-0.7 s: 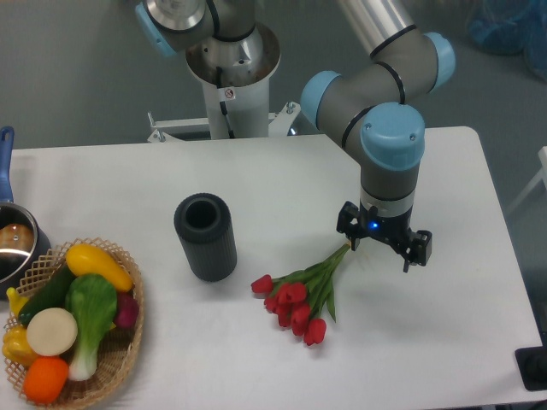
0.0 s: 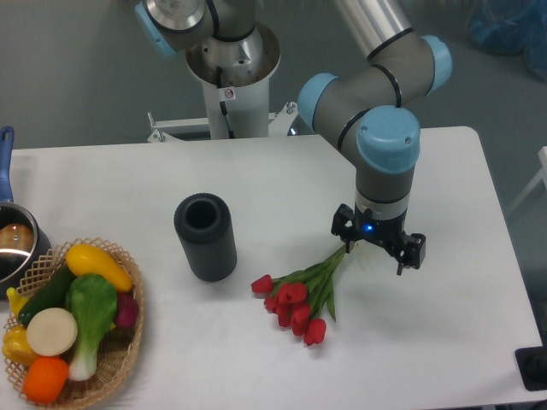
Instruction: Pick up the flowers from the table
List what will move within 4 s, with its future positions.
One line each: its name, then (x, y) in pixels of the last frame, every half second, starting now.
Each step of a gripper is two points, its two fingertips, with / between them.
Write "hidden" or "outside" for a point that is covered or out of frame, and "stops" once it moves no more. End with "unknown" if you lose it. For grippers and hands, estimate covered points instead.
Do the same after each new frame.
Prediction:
bunch of red tulips: (309, 287) (309, 287) (309, 287) (309, 287) (309, 287) (312, 289) (320, 288) (337, 283) (366, 273)
gripper: (401, 269)/(354, 249) (358, 294)/(315, 270) (322, 306)/(285, 277) (323, 295)/(287, 266) (334, 291)/(298, 264) (333, 299)/(305, 279) (320, 285)/(320, 285) (338, 277)/(338, 277) (377, 265)/(377, 265)

